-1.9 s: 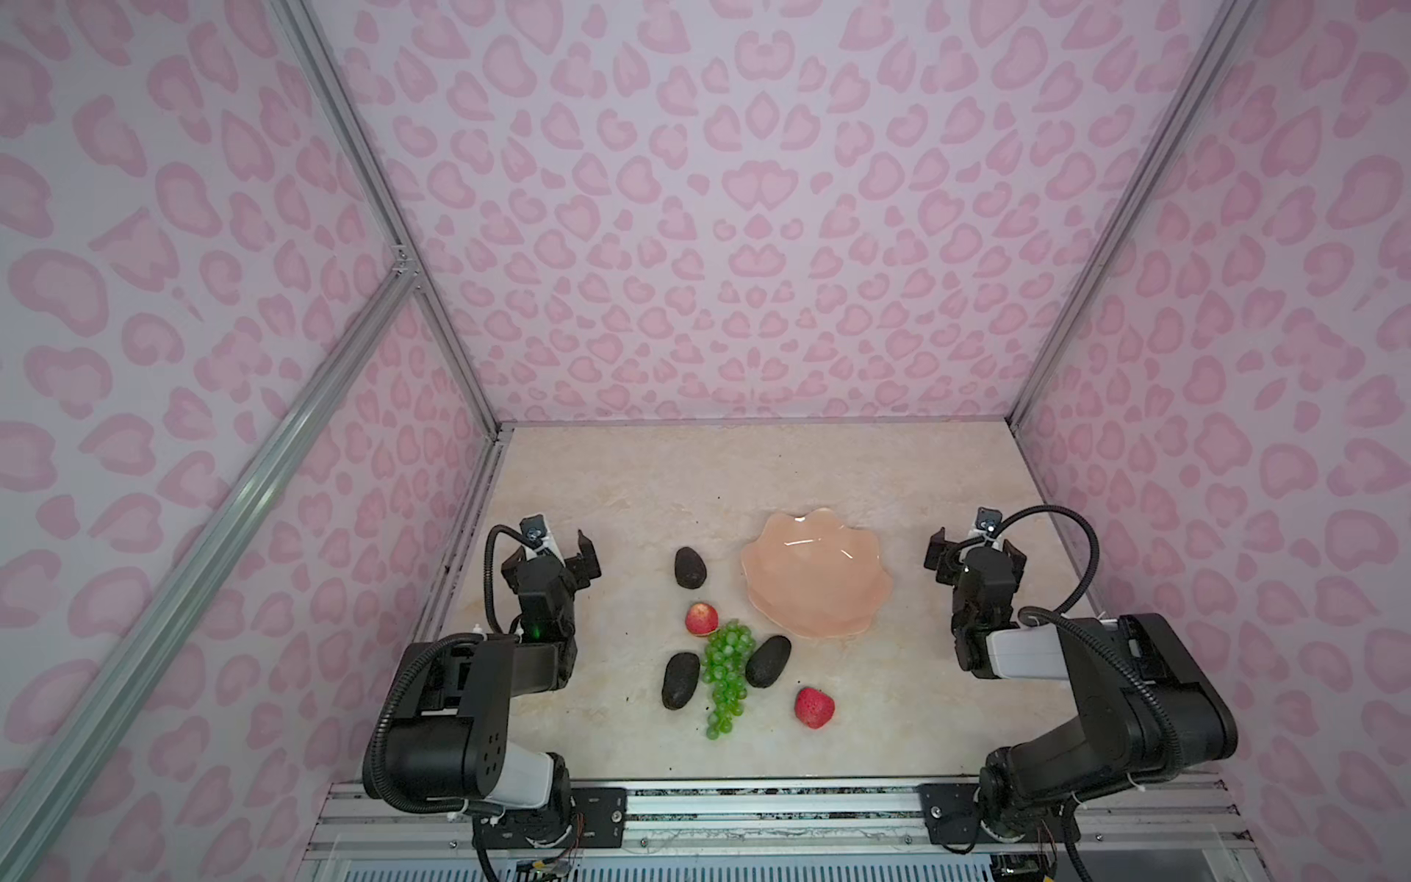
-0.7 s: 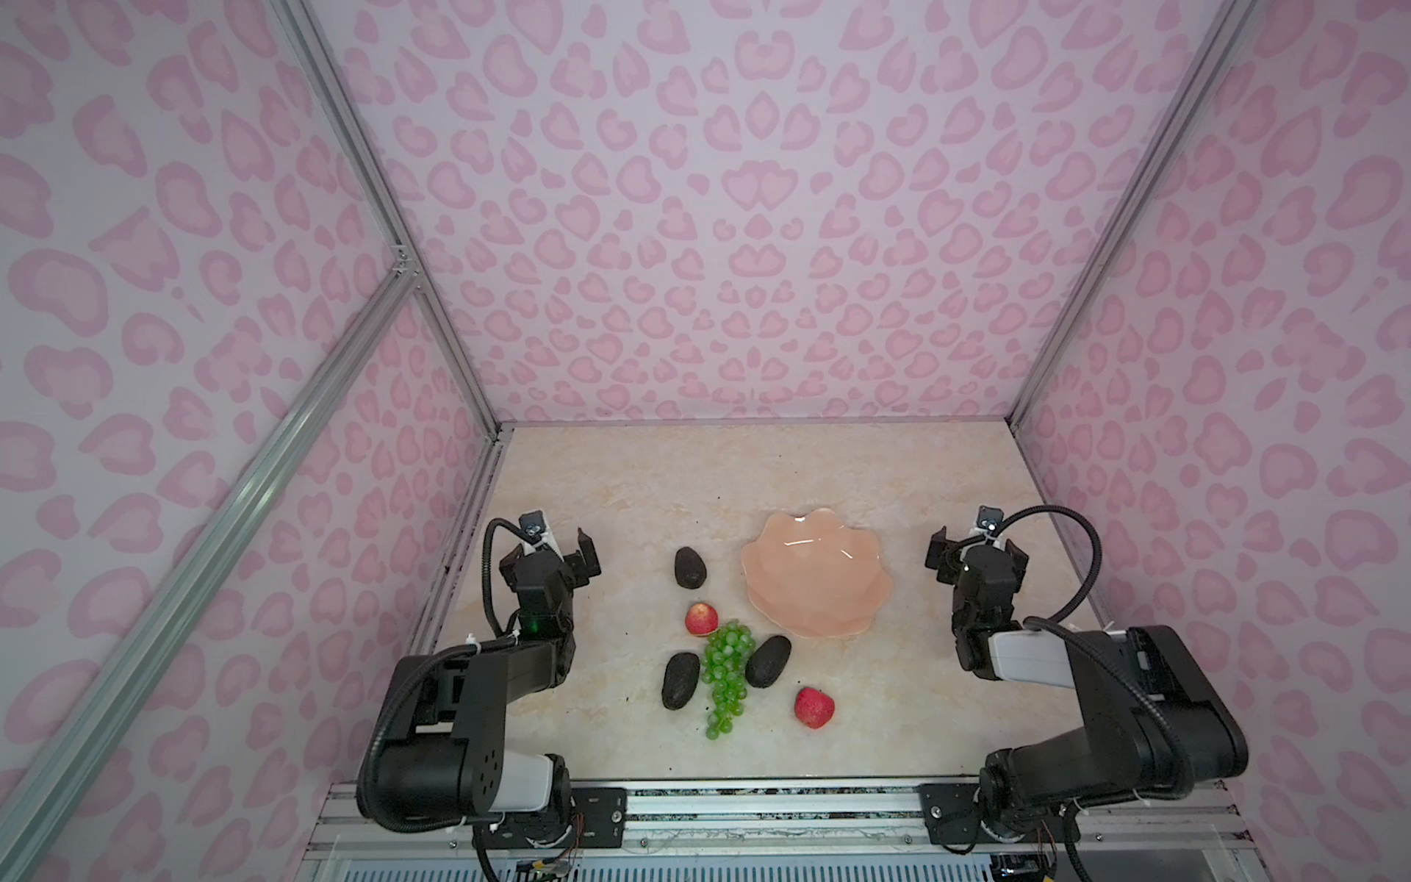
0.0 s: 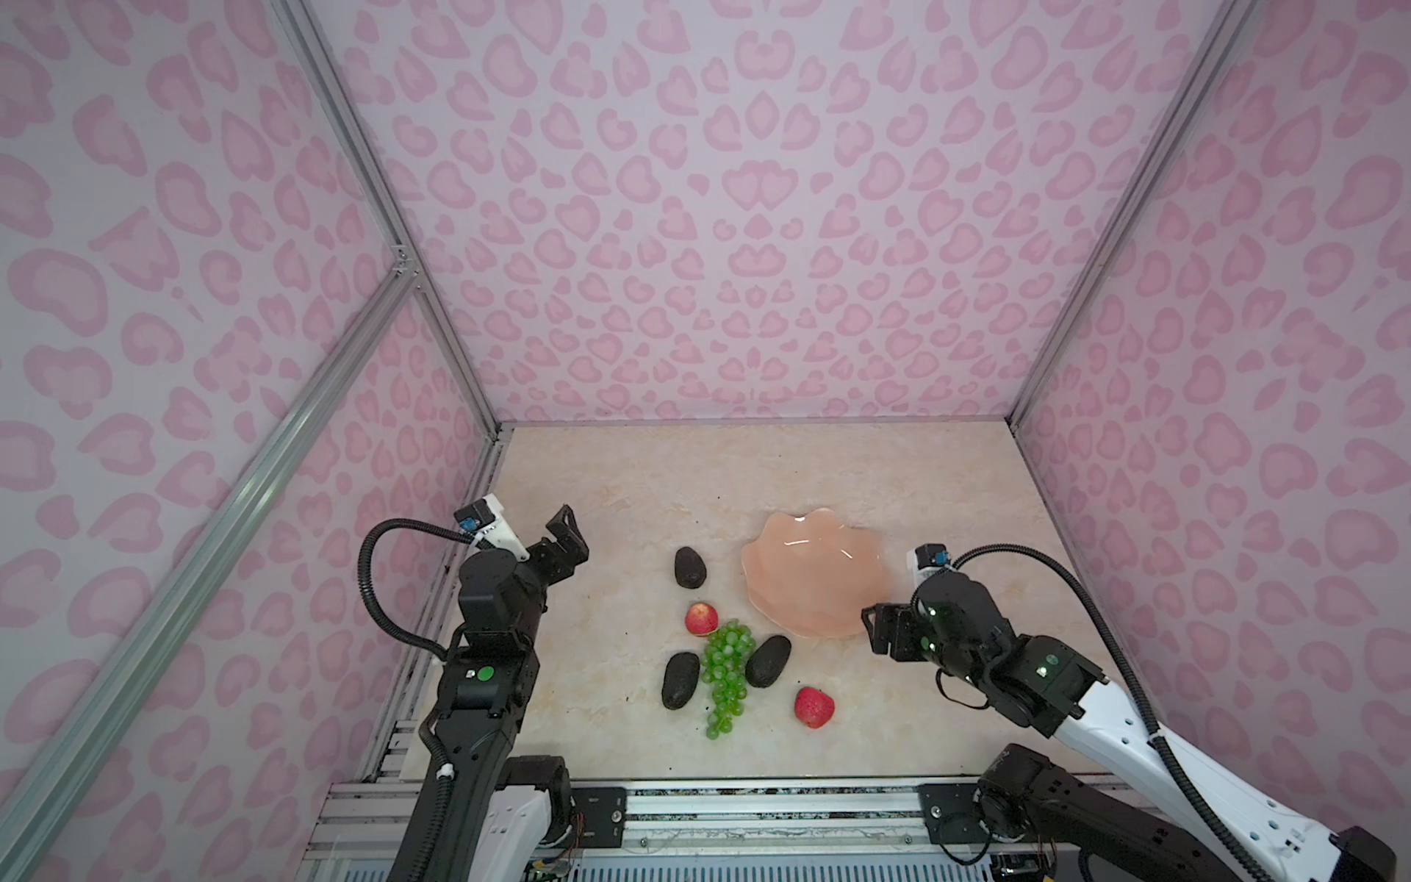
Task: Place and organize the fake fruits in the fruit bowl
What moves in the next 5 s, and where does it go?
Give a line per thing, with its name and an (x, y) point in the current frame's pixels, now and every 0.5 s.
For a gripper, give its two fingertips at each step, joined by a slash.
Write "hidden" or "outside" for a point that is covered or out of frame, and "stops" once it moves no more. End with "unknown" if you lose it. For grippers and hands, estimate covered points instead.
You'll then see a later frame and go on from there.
red apple: (814, 706) (814, 706) (813, 699) (830, 640) hidden hidden (809, 584) (799, 574) (796, 579) (802, 578) (814, 598)
dark avocado: (690, 567) (690, 567) (690, 567) (690, 567) (690, 567) (690, 567) (690, 567) (690, 567) (709, 532) (770, 534) (809, 565)
robot's left gripper: (516, 533)/(568, 509) (522, 544)/(575, 520) (520, 546)/(574, 523) (524, 552)/(577, 528) (541, 566)/(592, 543) (575, 577)/(624, 558) (635, 567)/(682, 557) (670, 572)/(705, 567) (691, 546)/(716, 545) (784, 532)/(809, 536) (786, 549)/(819, 553)
robot's right gripper: (863, 614)/(912, 614) (814, 706)/(860, 700) (795, 708)/(827, 704) (817, 642)/(842, 639) (801, 574)/(825, 571) (782, 582)/(818, 577) (816, 549)/(873, 549) (867, 556)/(924, 567) (881, 556)/(937, 569) (899, 567)/(955, 583) (912, 572)/(968, 589)

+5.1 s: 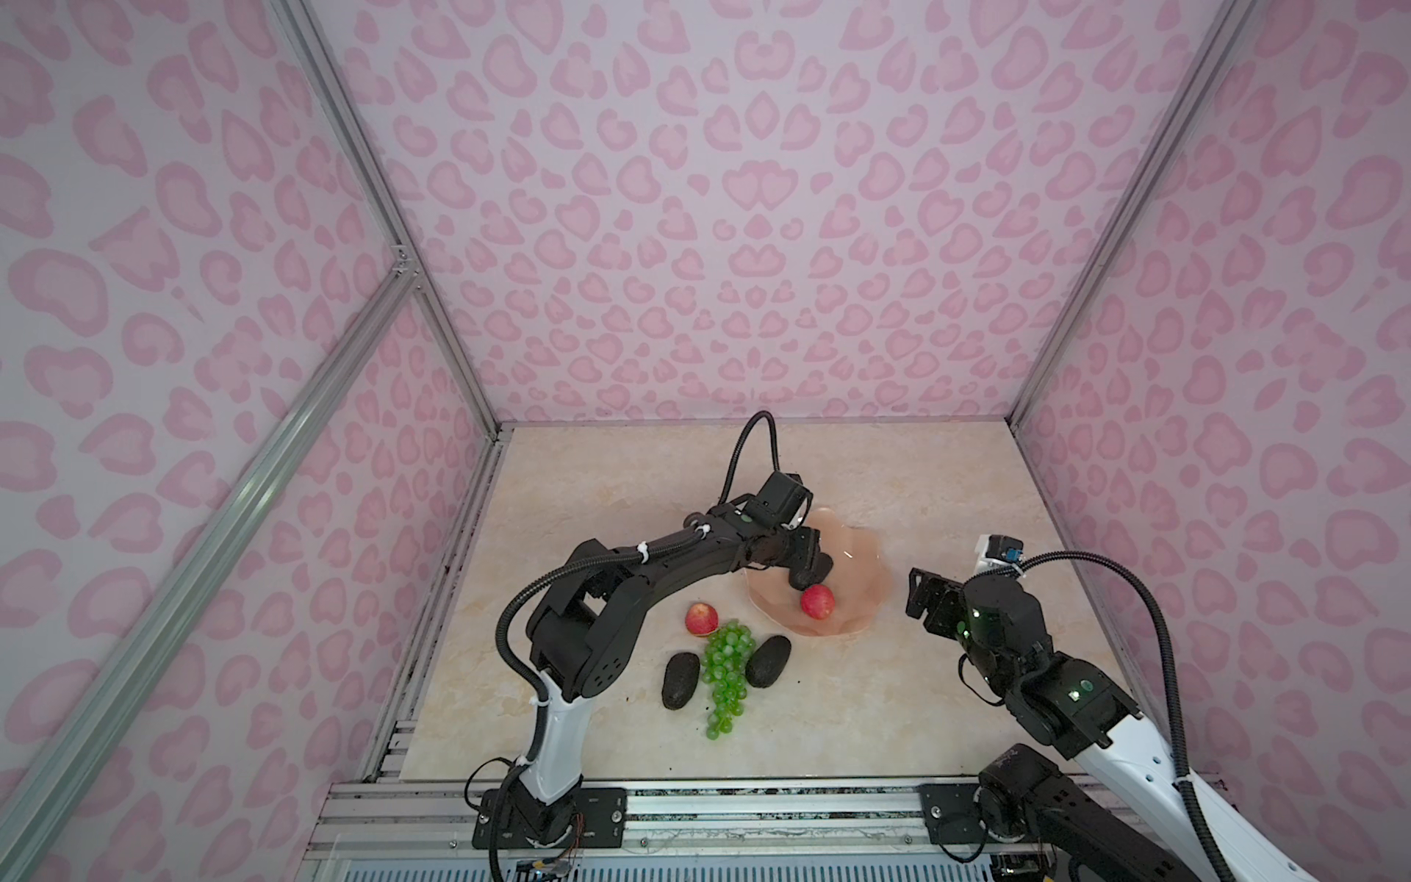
dark avocado: (681, 679) (681, 679) (681, 679) (685, 674) (734, 600) (778, 558) (795, 580) stops
dark avocado: (767, 659) (767, 659) (767, 659) (767, 659) (767, 659) (767, 659) (767, 659) (767, 659) (767, 659) (774, 672) (802, 673)
robot's left gripper: (786, 547)/(819, 552) (694, 546)/(738, 549) (643, 660)/(687, 659) (663, 677)/(692, 679) (692, 607)/(718, 610) (768, 555)/(792, 559) (772, 558)/(806, 561) (671, 523)/(713, 520) (587, 574)/(632, 563) stops
robot's right gripper: (912, 572)/(968, 589) (897, 570)/(954, 584) (868, 555)/(923, 564) (870, 561)/(925, 571) (874, 562)/(928, 573) (886, 570)/(941, 583) (891, 576)/(944, 588) (805, 643)/(856, 638) (746, 650)/(789, 651) (765, 657)/(786, 660) (792, 645)/(817, 640)

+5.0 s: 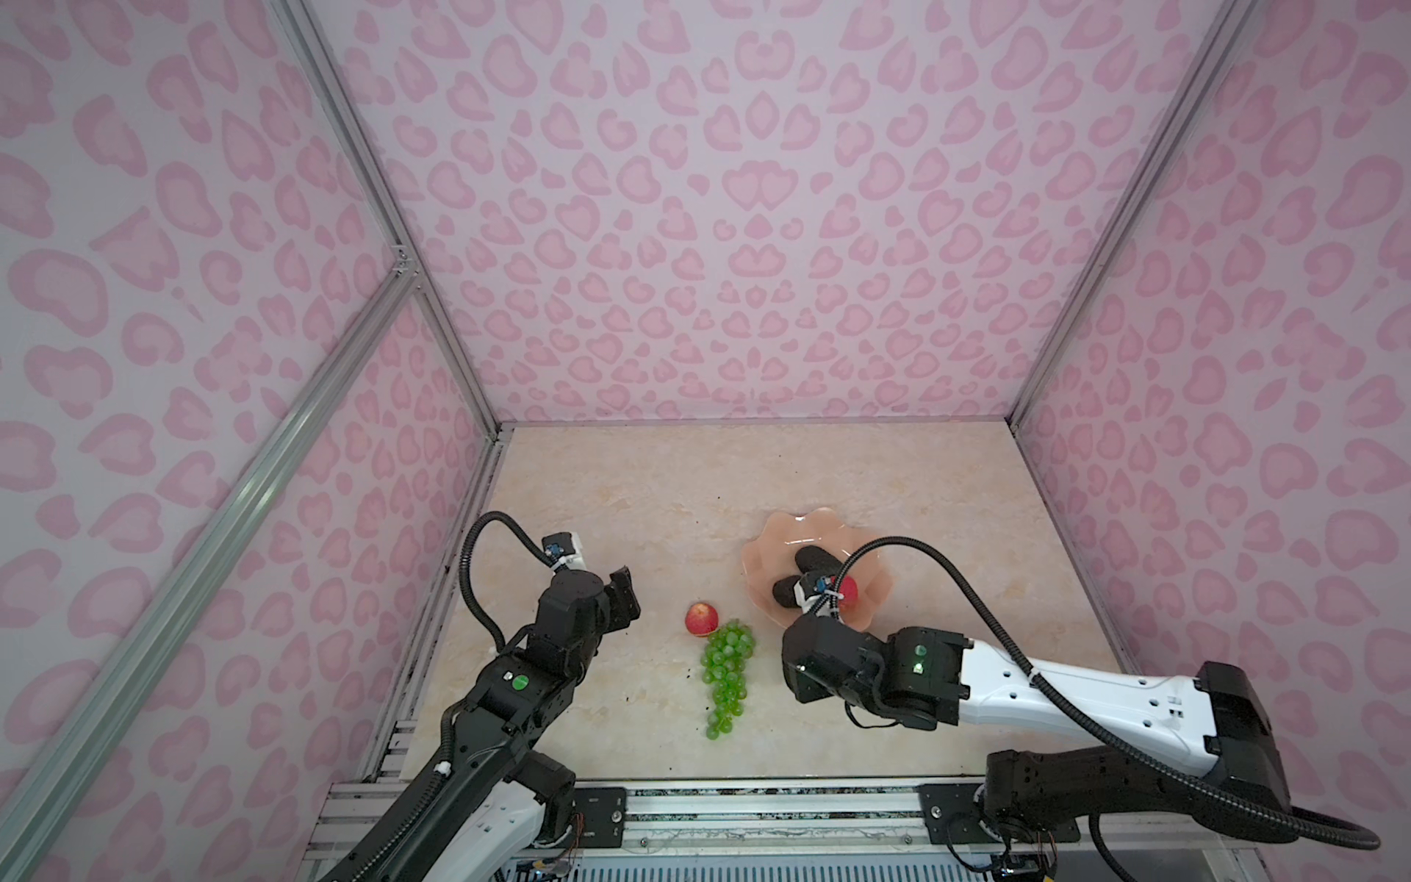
dark avocado: (802, 673) hidden hidden (820, 595) stops
small red-yellow peach: (701, 617) (701, 617) (701, 617) (701, 617) (702, 610) (728, 577) (778, 541) (783, 556) stops
robot's left gripper: (580, 584)/(627, 571) (614, 591)/(658, 580) (645, 598)/(684, 590) (679, 610)/(716, 607) (688, 609)/(716, 607) (711, 552)/(732, 551) (773, 528)/(794, 530) (768, 521)/(801, 524) (674, 594)/(716, 599) (686, 630)/(727, 641) (712, 643)/(751, 655)
robot's right gripper: (787, 655)/(812, 649) (793, 603)/(815, 592) (792, 606)/(819, 589) (808, 570)/(859, 553) (840, 564)/(895, 558) (853, 566)/(908, 564) (863, 577)/(916, 578) (870, 577)/(923, 579) stops

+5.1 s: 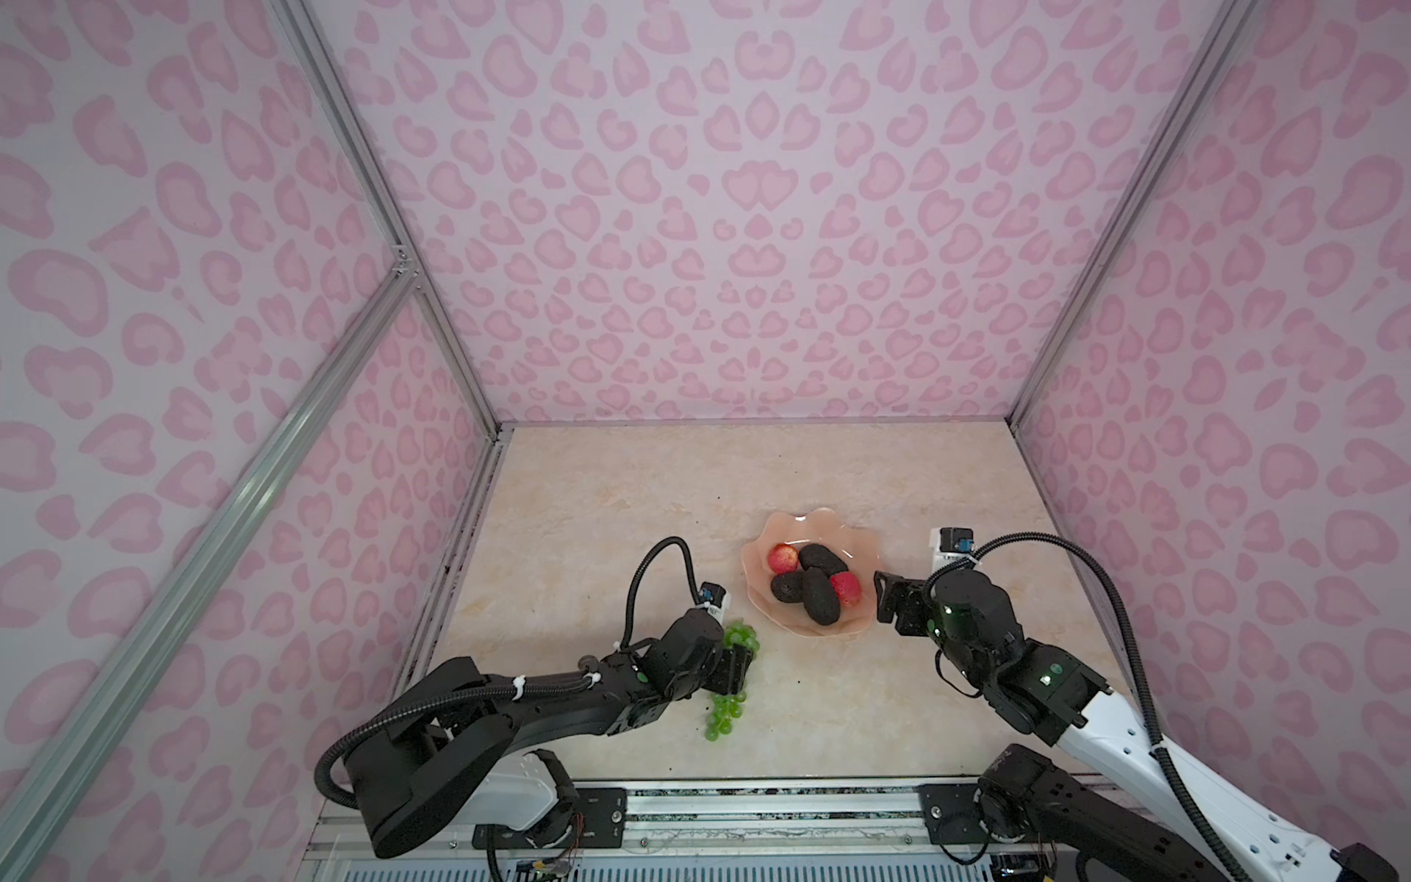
green grape bunch: (730, 673) (726, 677) (728, 677) (728, 675) (729, 673) (730, 671) (725, 667) (731, 629) (764, 565) (794, 556) (796, 558)
robot's left gripper: (716, 645)/(752, 656) (721, 633)/(741, 640) (702, 633)/(750, 650) (710, 645)/(754, 660) (720, 627)/(743, 634) (711, 634)/(753, 650) (734, 644)/(752, 651) (720, 612)/(731, 616) (781, 541)/(792, 546) (781, 504)/(830, 525) (572, 530)/(635, 533)
robot's right gripper: (876, 575)/(930, 579) (881, 575)/(935, 579) (884, 573)/(937, 578) (889, 573)/(942, 579) (893, 573)/(947, 580) (895, 572)/(948, 579) (898, 571)/(951, 580) (897, 573)/(950, 582) (904, 571)/(956, 580) (912, 575)/(967, 586) (938, 554)/(1002, 567)

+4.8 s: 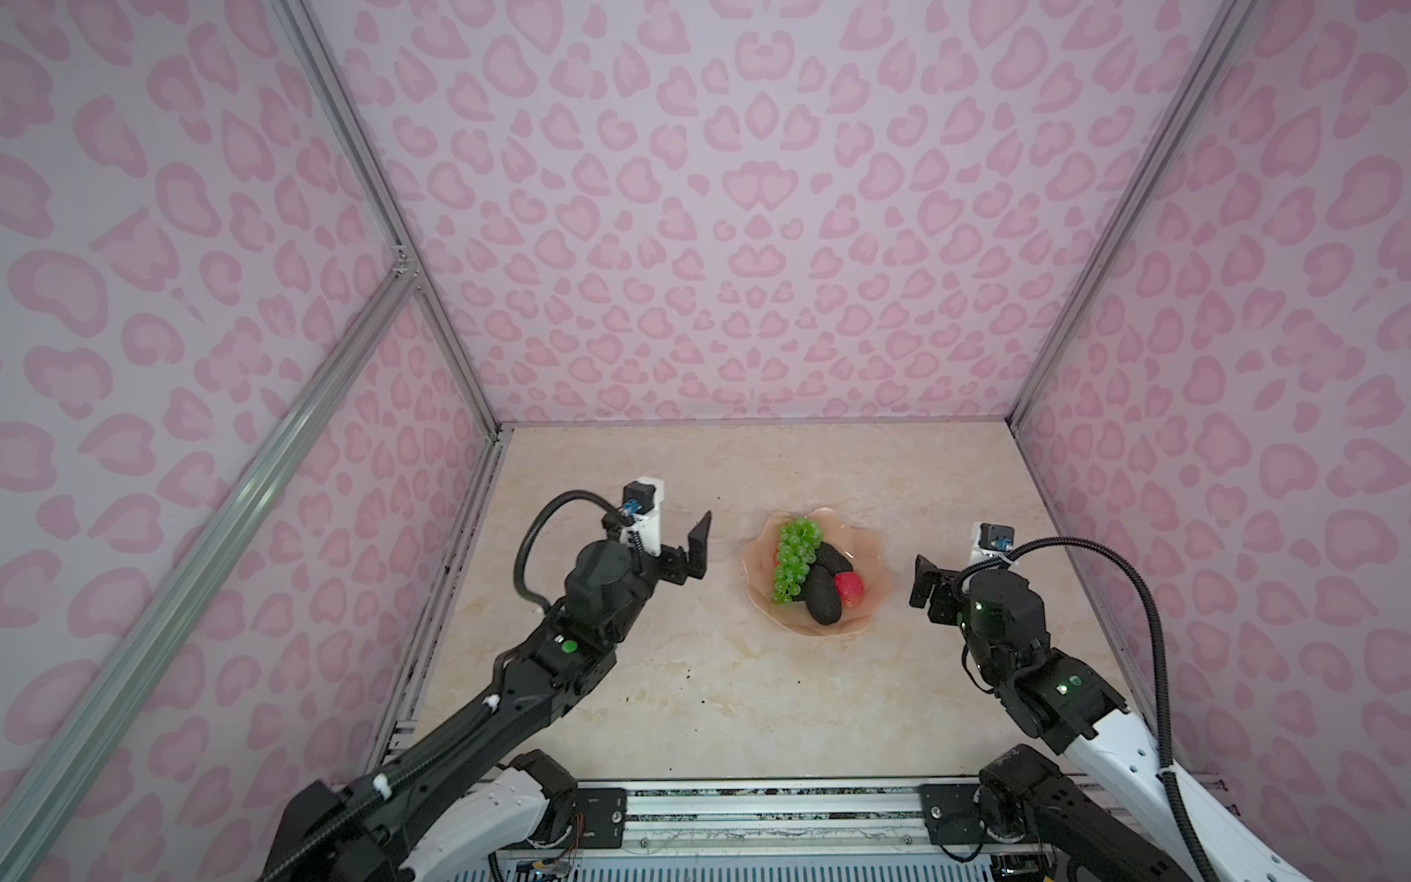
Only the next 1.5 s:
robot's left gripper: (650, 499)/(709, 515) (515, 574)/(573, 560) (529, 549)/(583, 538) (533, 544)/(588, 534)

